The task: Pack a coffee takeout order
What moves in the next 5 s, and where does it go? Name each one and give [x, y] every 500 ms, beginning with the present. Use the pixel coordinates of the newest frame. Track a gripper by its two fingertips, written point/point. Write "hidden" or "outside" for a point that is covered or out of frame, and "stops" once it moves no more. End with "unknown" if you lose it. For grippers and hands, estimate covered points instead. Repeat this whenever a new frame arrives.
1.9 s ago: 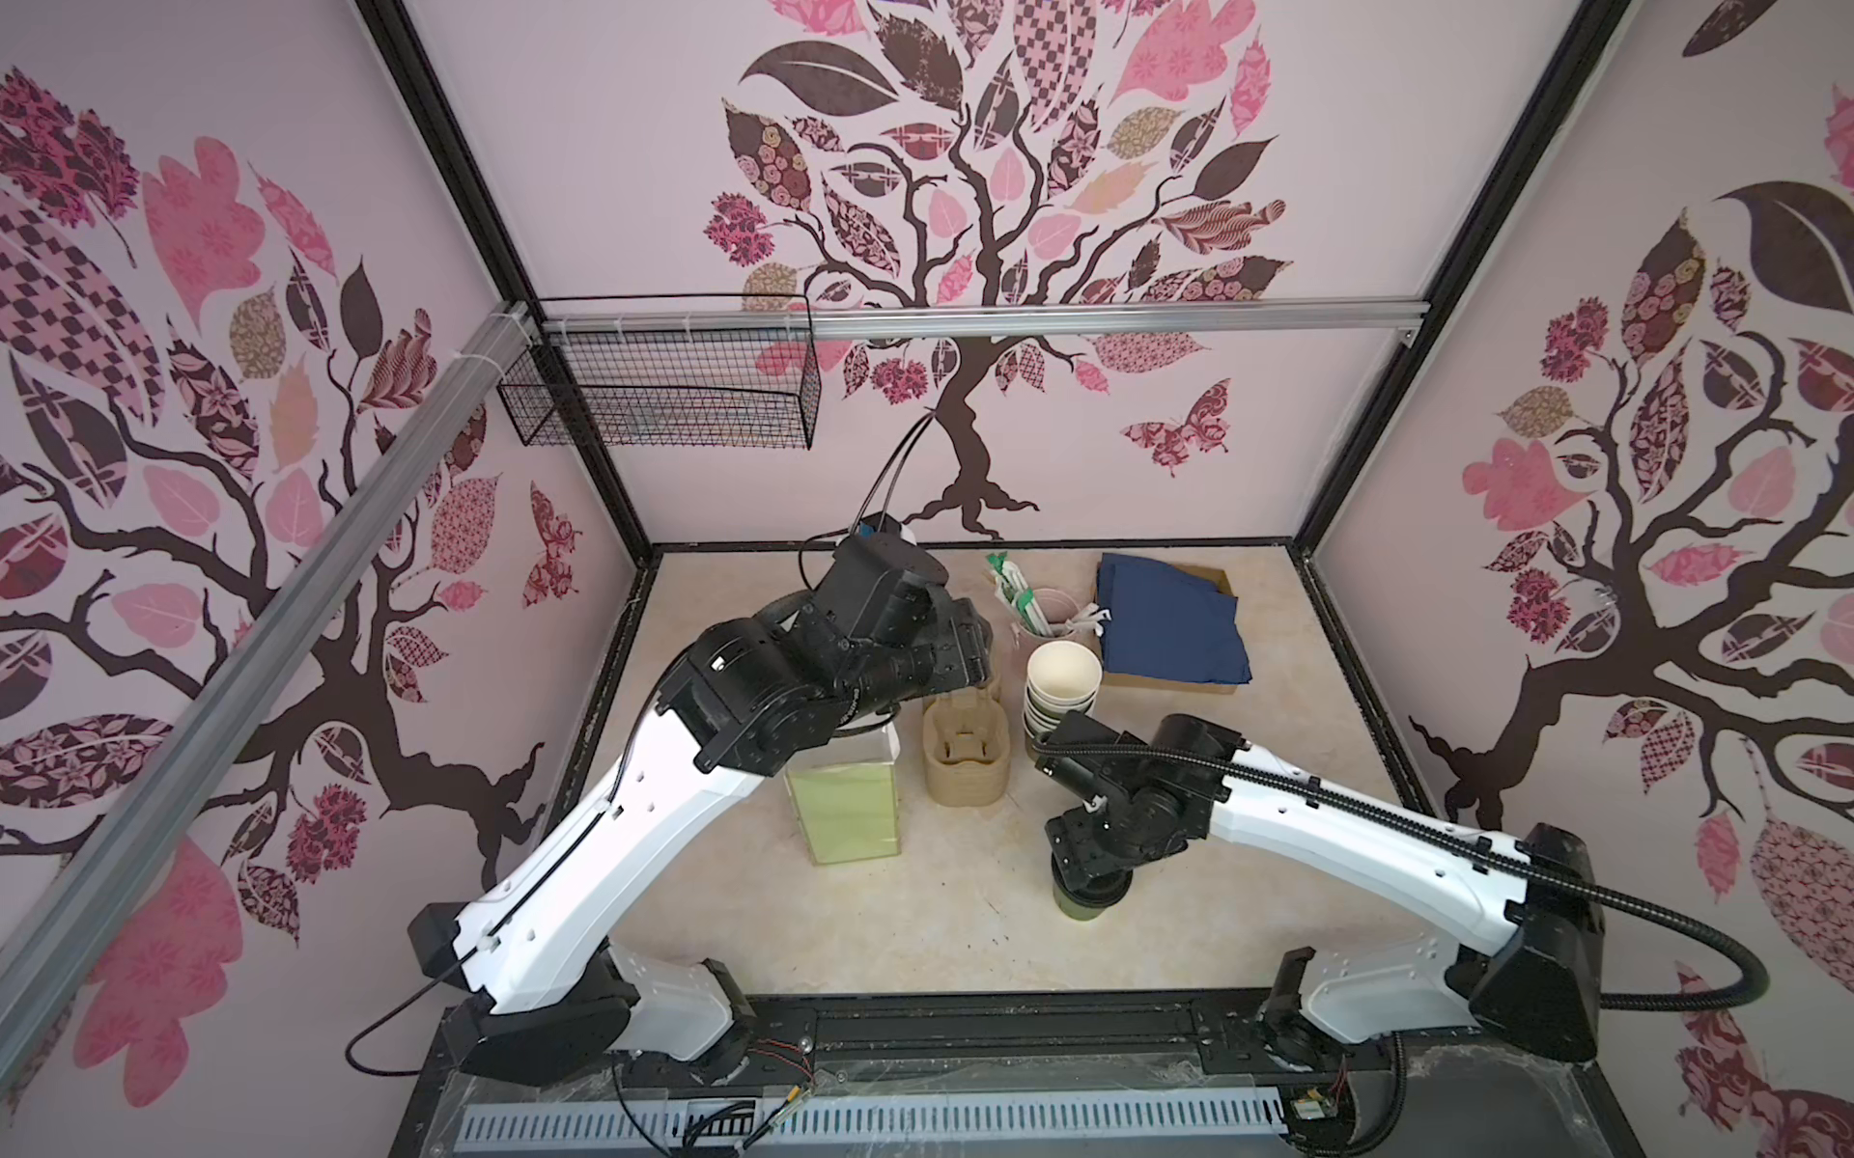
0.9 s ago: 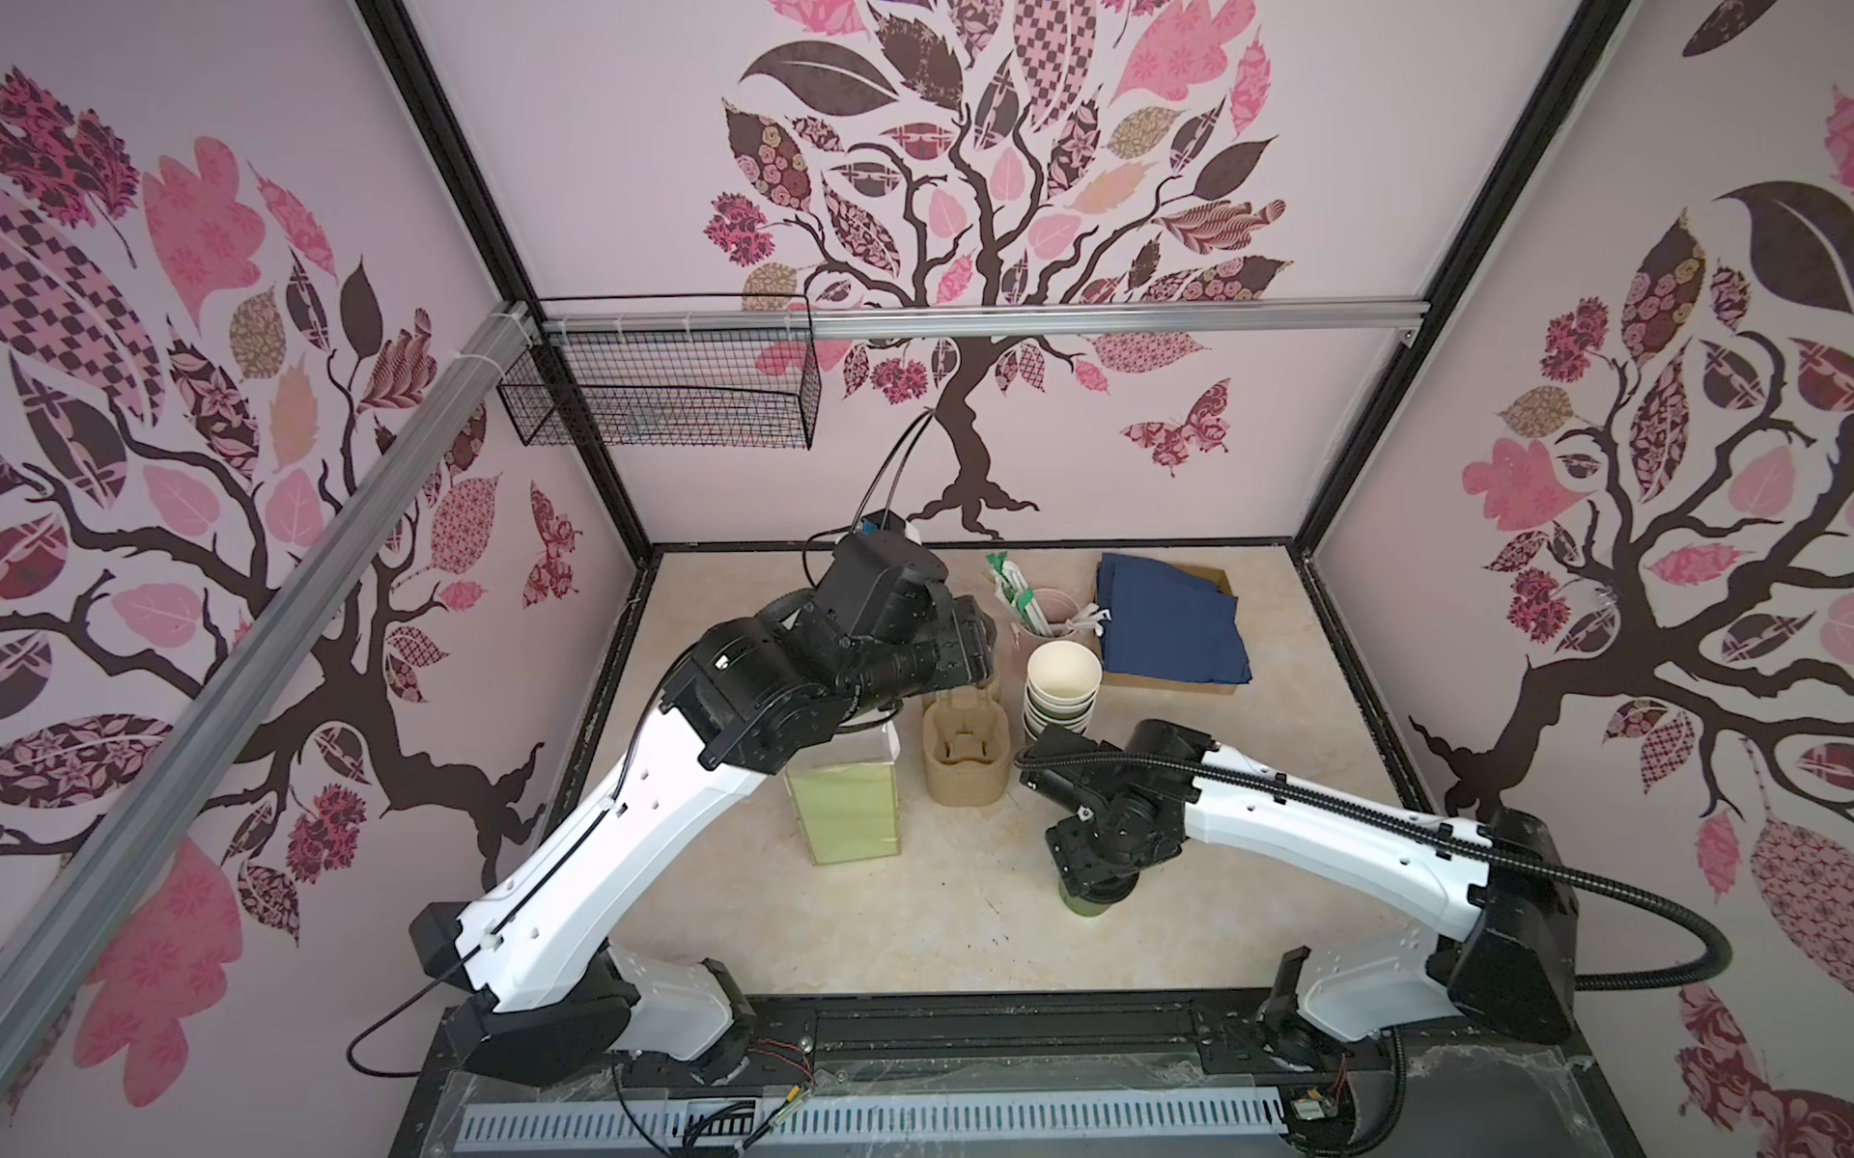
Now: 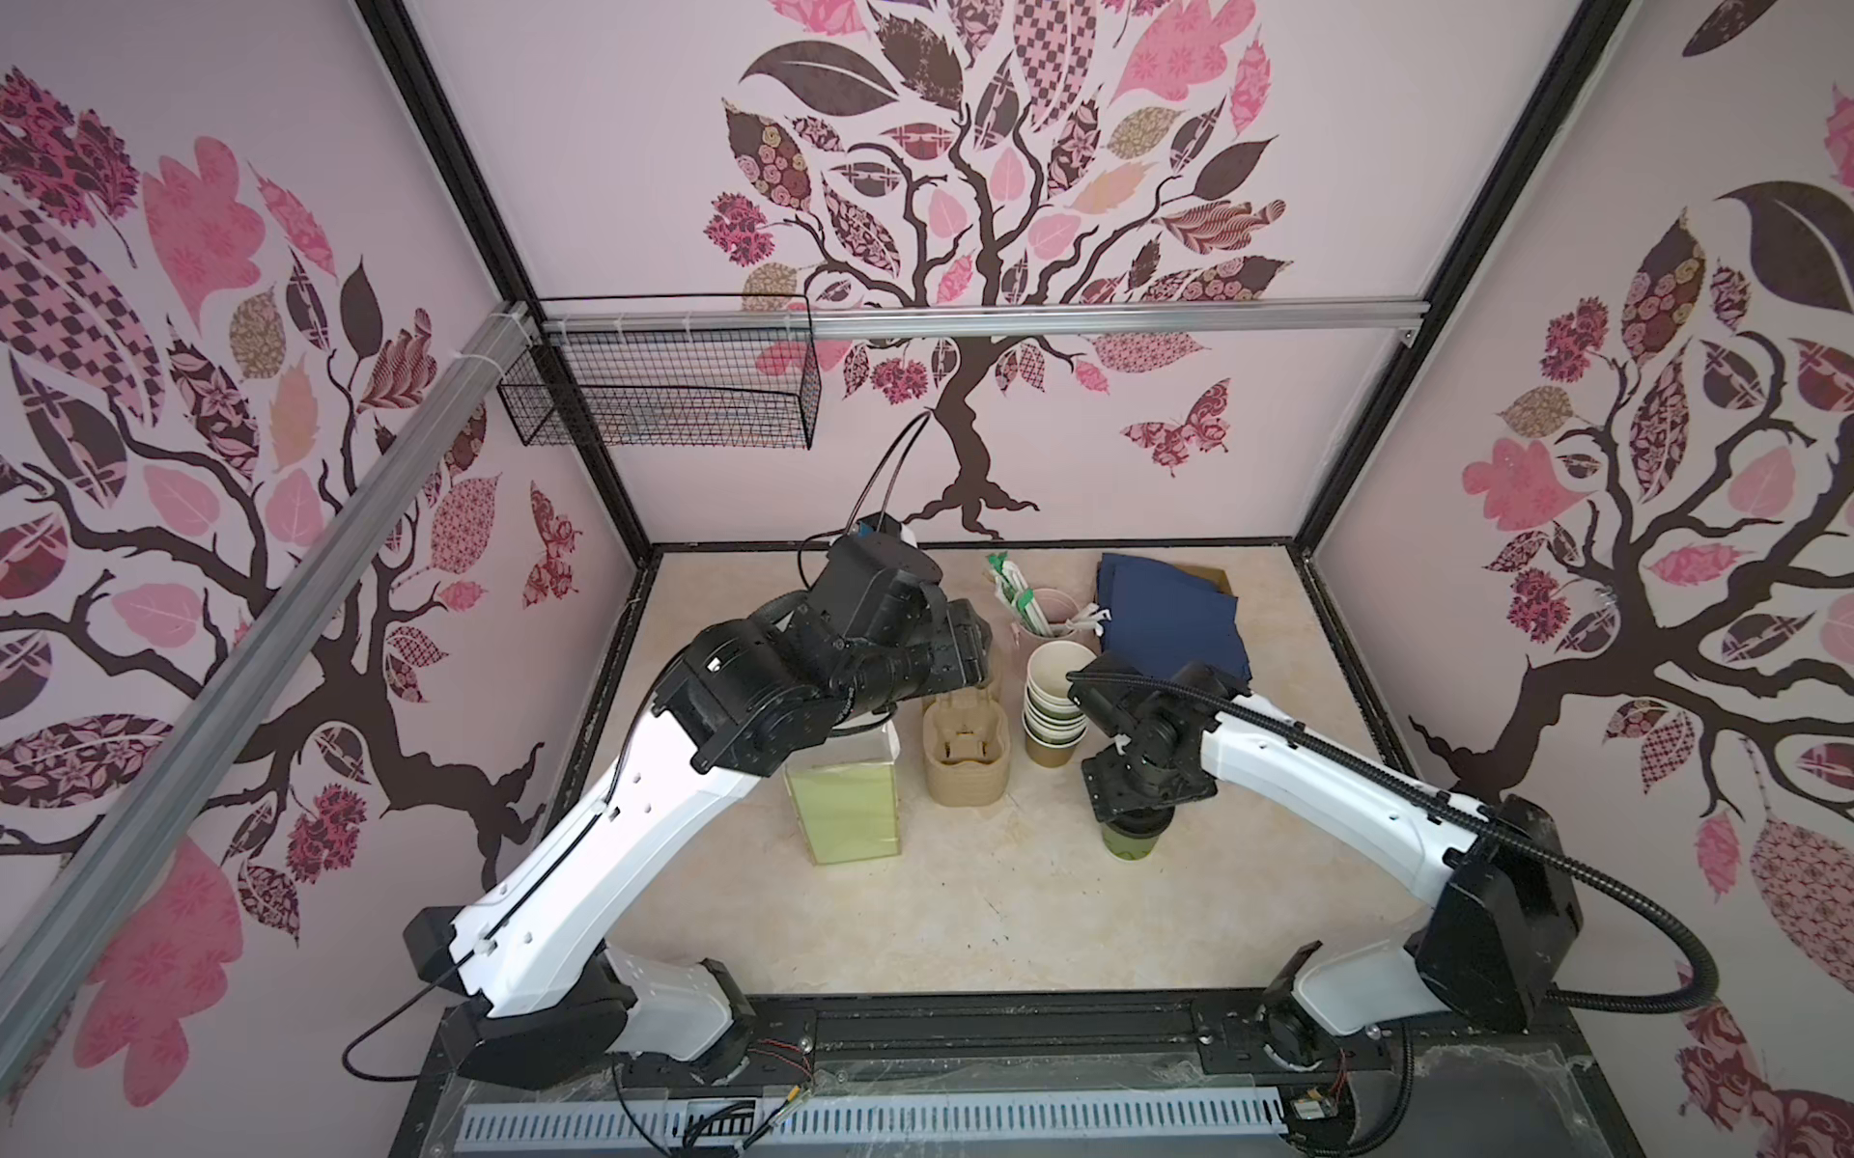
robot's left gripper: [927, 646]/[986, 632] [931, 650]/[991, 638] [933, 651]/[993, 639] [938, 653]/[997, 642] [1018, 692]/[1079, 697] [854, 619]/[917, 611] [655, 680]/[731, 646] [683, 719]/[754, 679] [693, 712]/[763, 672] stops
robot's right gripper: [1105, 804]/[1175, 788] [1106, 804]/[1180, 788] [1105, 808]/[1178, 792] [1098, 793]/[1173, 779] [1154, 715]/[1214, 725] [1066, 706]/[1121, 710] [981, 724]/[1029, 723] [982, 730]/[1023, 728] [984, 731]/[1015, 728] [990, 732]/[1010, 731] [992, 723]/[1002, 722]

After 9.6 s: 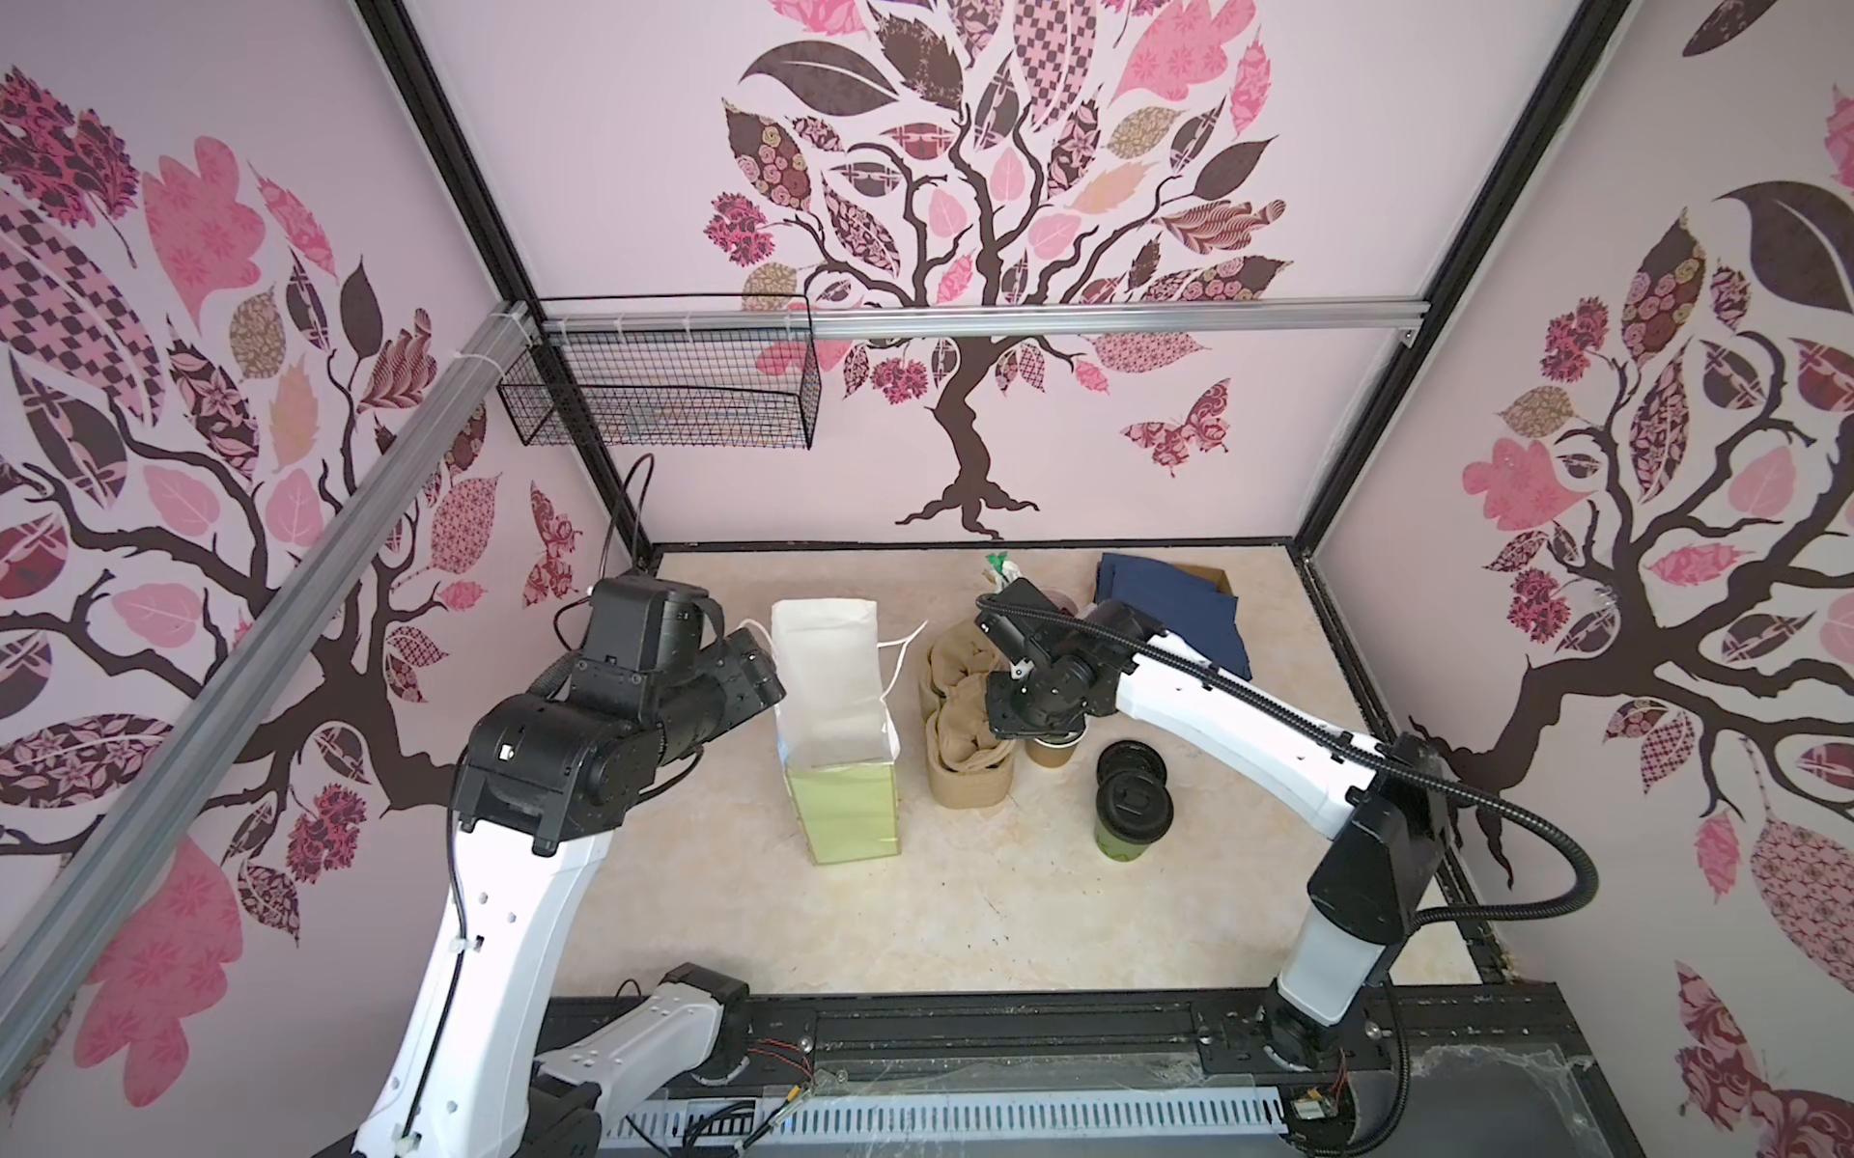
robot's right gripper: [995, 725]/[1021, 725] [998, 729]/[1010, 729] [989, 731]/[998, 732] [987, 722]/[1016, 724] [1005, 724]/[1019, 725] [1012, 727]/[1024, 727] [987, 718]/[1025, 720] [987, 729]/[1006, 730] [990, 726]/[998, 727] [990, 729]/[993, 730] [987, 747]/[990, 747]

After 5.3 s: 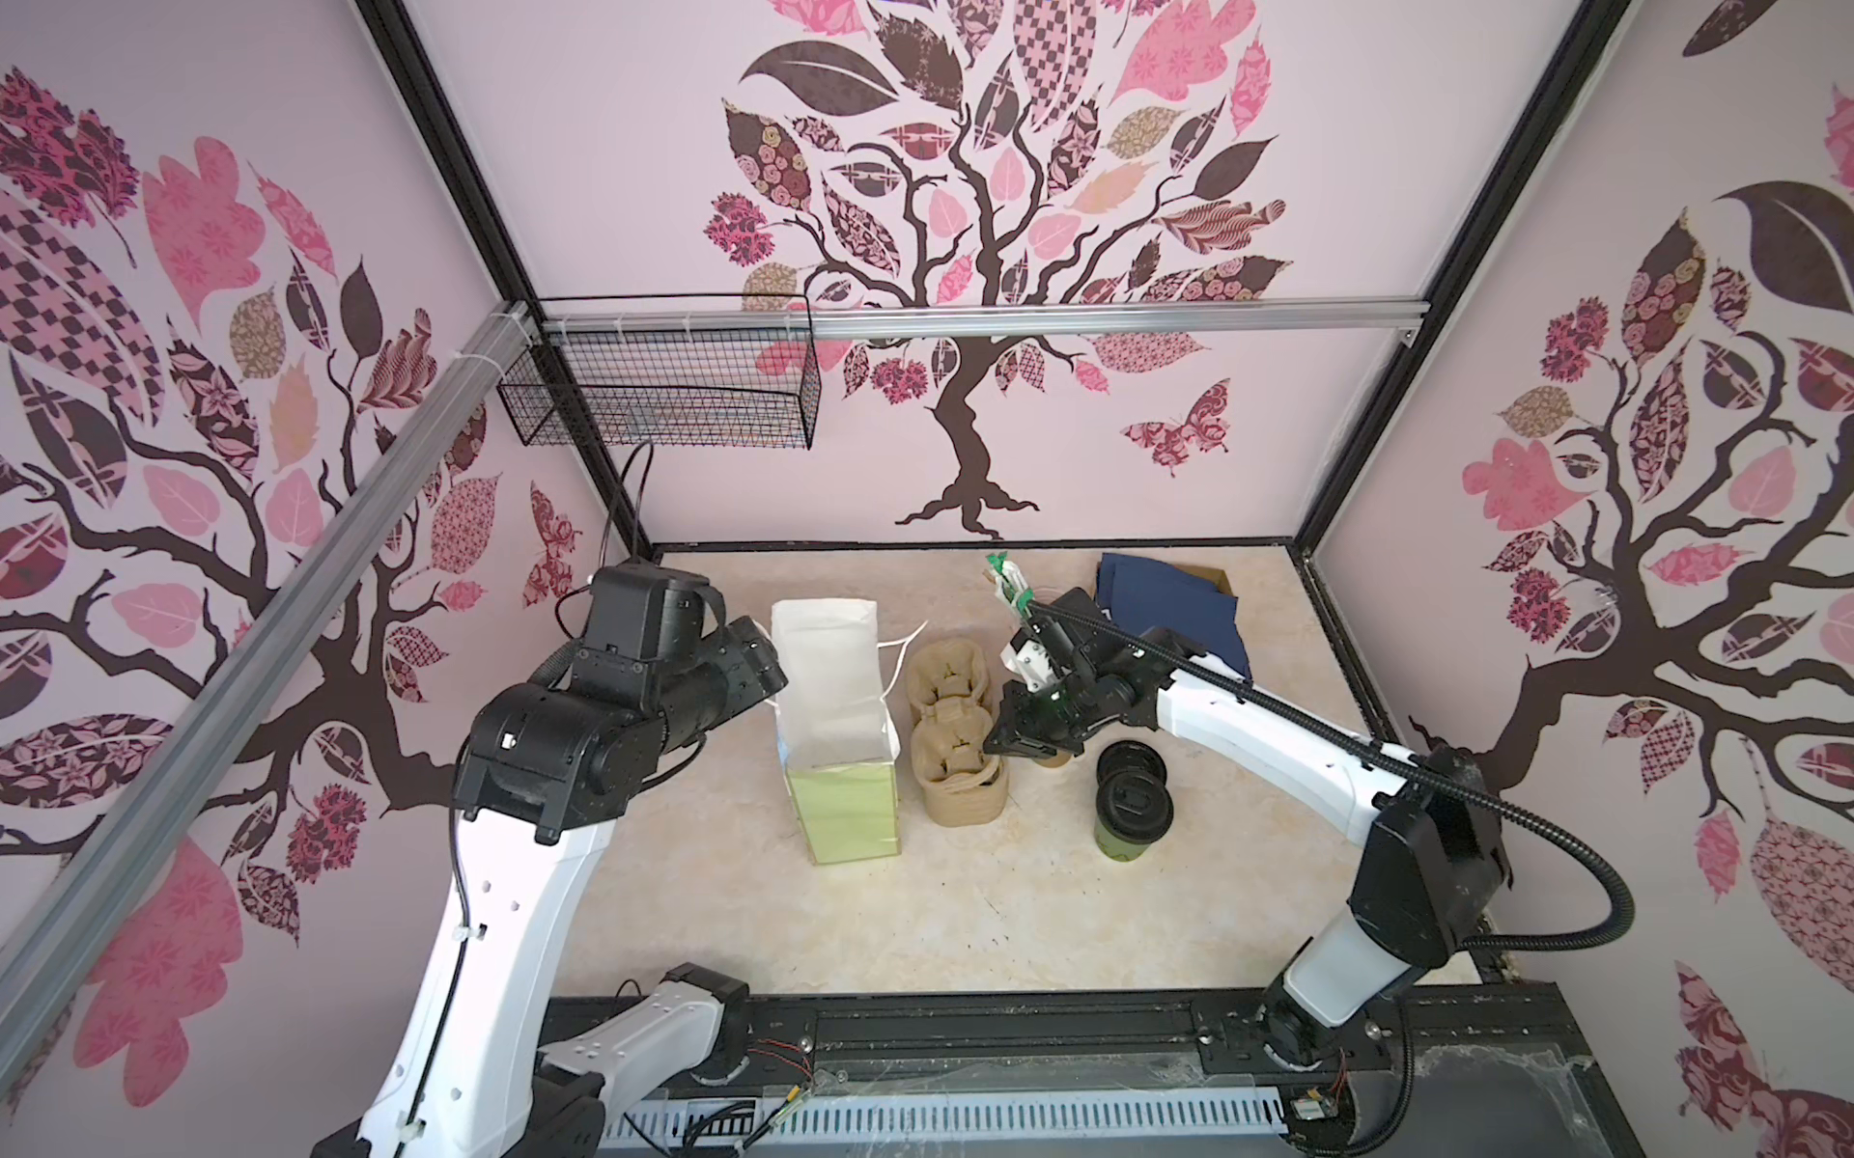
robot's left gripper: [705, 686]/[769, 649] [704, 682]/[769, 645] [707, 683]/[772, 646] [704, 689]/[769, 651] [702, 688]/[768, 650] [701, 688]/[766, 651] [701, 688]/[766, 651] [701, 688]/[766, 651] [701, 687]/[766, 650] [708, 675]/[774, 642] [755, 657]/[819, 636]
robot's right gripper: [984, 749]/[989, 751] [992, 737]/[1025, 741] [922, 766]/[957, 756] [916, 775]/[943, 765] [927, 782]/[944, 775] [924, 772]/[943, 765] [925, 776]/[942, 769] [933, 776]/[936, 774] [933, 767]/[934, 766] [934, 751]/[935, 750] [936, 753]/[943, 750]

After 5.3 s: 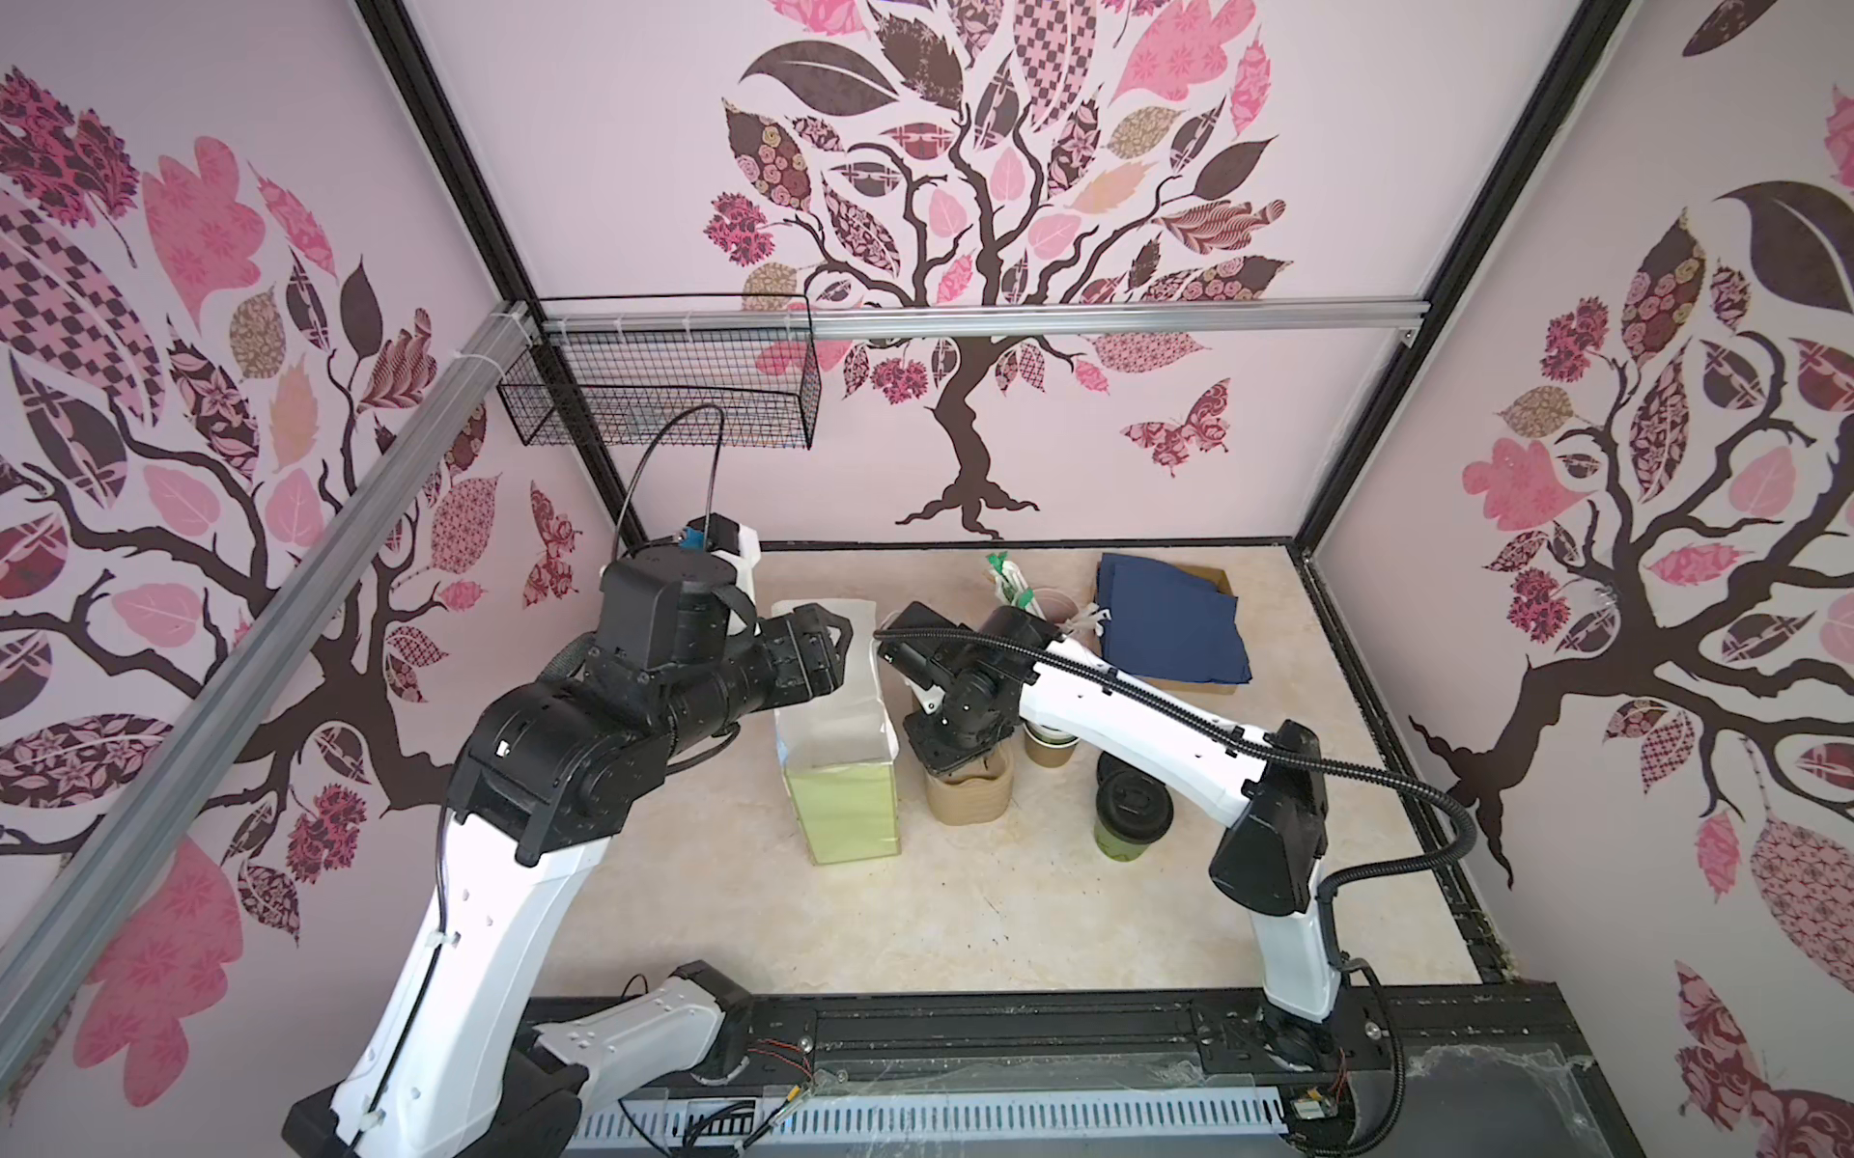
robot's left gripper: [784, 642]/[848, 628] [917, 681]/[986, 721] [1029, 736]/[1068, 801] [997, 752]/[1015, 793] [969, 758]/[981, 788] [976, 751]/[989, 781] [978, 754]/[990, 785] [978, 753]/[992, 788] [962, 751]/[977, 787] stops
robot's right gripper: [937, 758]/[945, 755] [996, 775]/[1013, 769] [1133, 787]/[1153, 789] [1138, 765]/[1160, 768] [1173, 766]/[1196, 771] [1190, 761]/[1217, 767] stops

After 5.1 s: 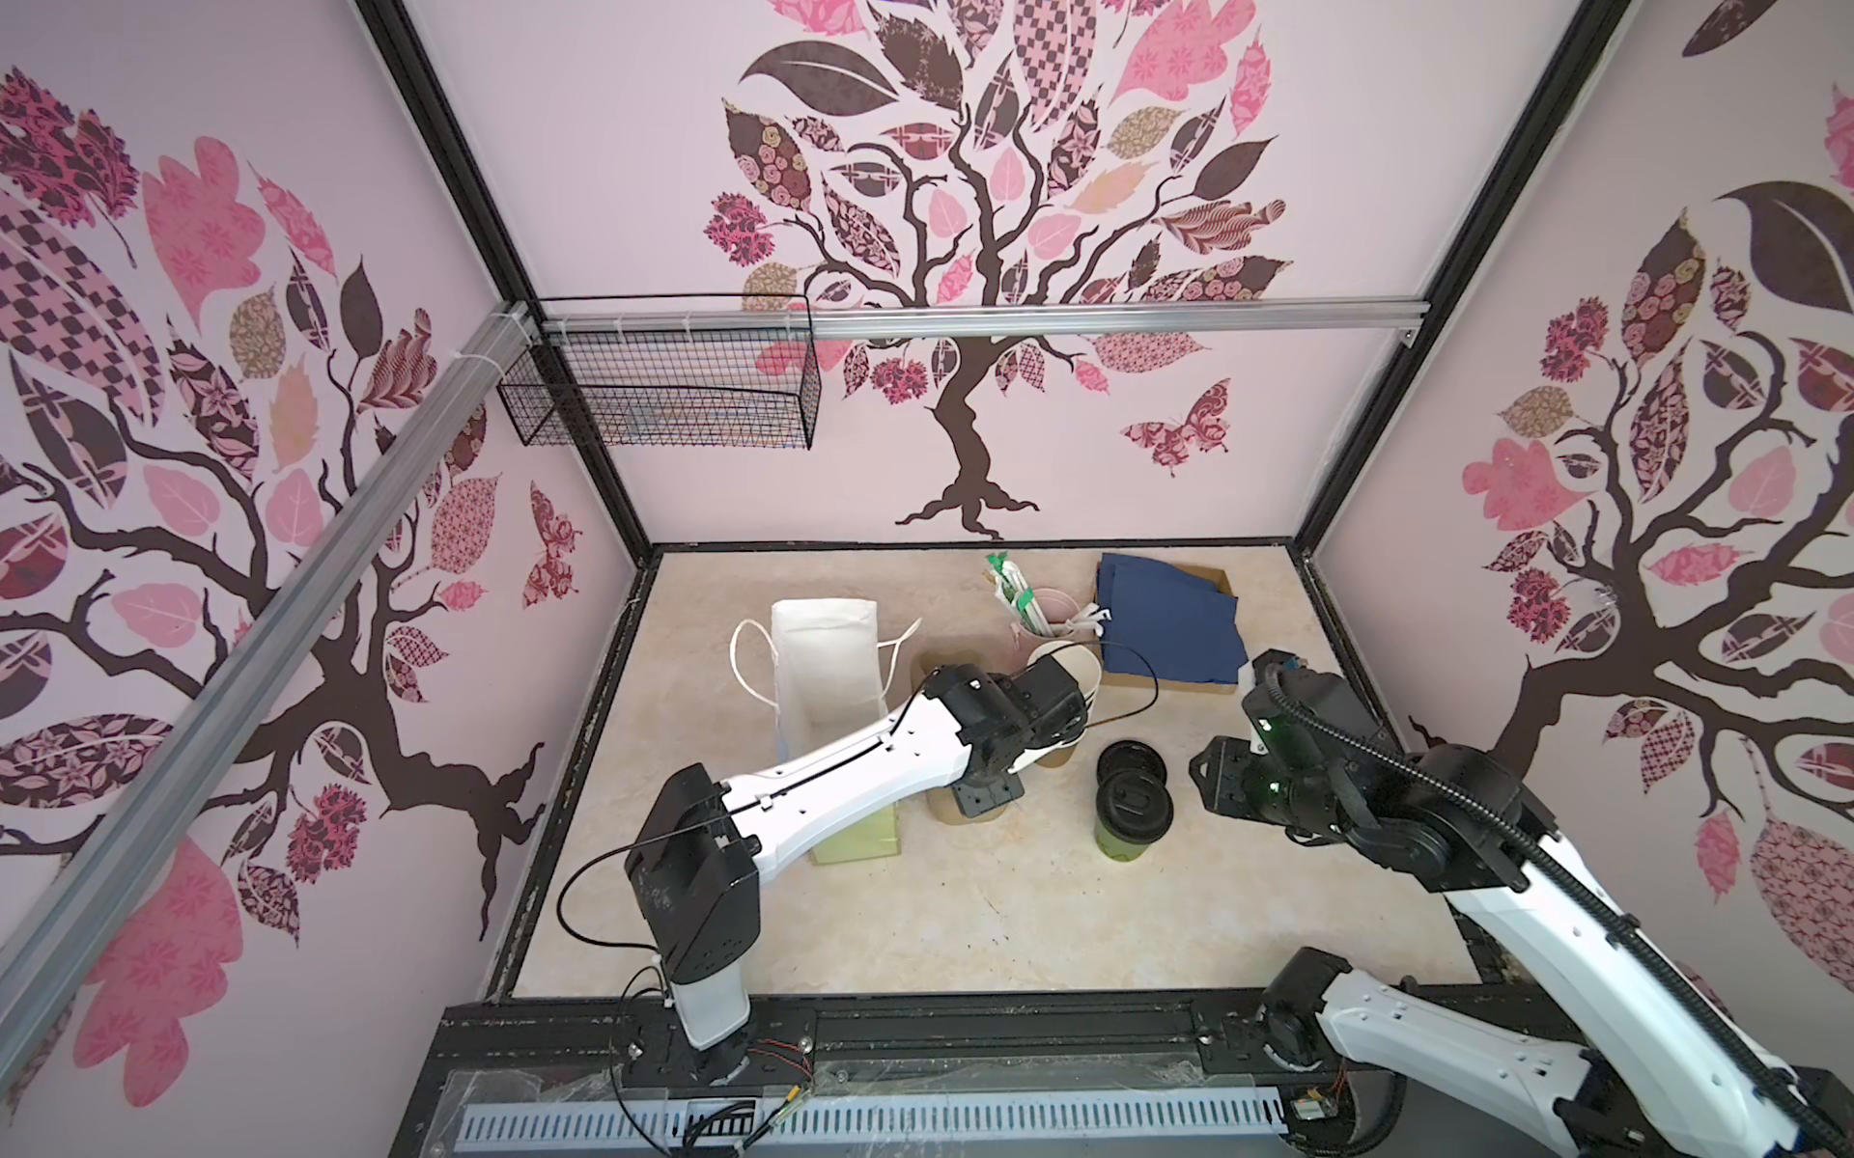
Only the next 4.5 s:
robot's right gripper: [1191, 767]/[1220, 773] [1190, 767]/[1220, 773] [1190, 767]/[1220, 773] [1170, 782]/[1197, 788] [1134, 798]/[1158, 805] [1139, 790]/[1163, 797] [1141, 790]/[1165, 798] [1143, 791]/[1168, 798] [1145, 791]/[1170, 798] [1116, 785]/[1139, 793]

